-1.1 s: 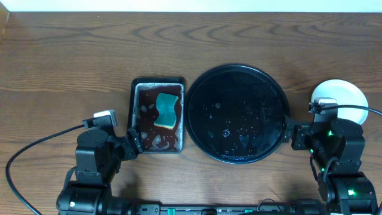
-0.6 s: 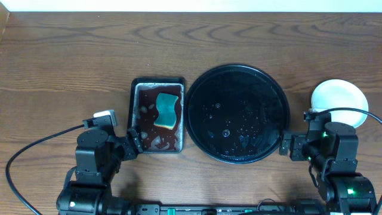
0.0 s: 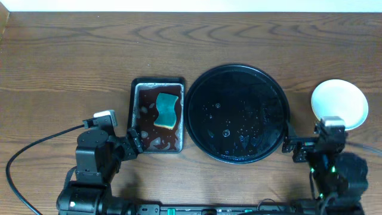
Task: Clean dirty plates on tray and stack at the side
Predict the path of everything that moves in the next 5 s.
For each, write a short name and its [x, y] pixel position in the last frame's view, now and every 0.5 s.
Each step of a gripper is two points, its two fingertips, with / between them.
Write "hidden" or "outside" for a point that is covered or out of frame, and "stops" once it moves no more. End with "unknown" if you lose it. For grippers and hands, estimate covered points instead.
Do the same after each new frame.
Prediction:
robot's left gripper: [117, 125]/[143, 122] [117, 125]/[143, 122] [117, 125]/[143, 122] [117, 125]/[143, 122] [117, 125]/[143, 122] [109, 129]/[135, 125] [106, 117]/[132, 116] [108, 119]/[135, 119] stops
robot's right gripper: [287, 122]/[322, 120] [285, 117]/[321, 114] [276, 124]/[308, 121] stops

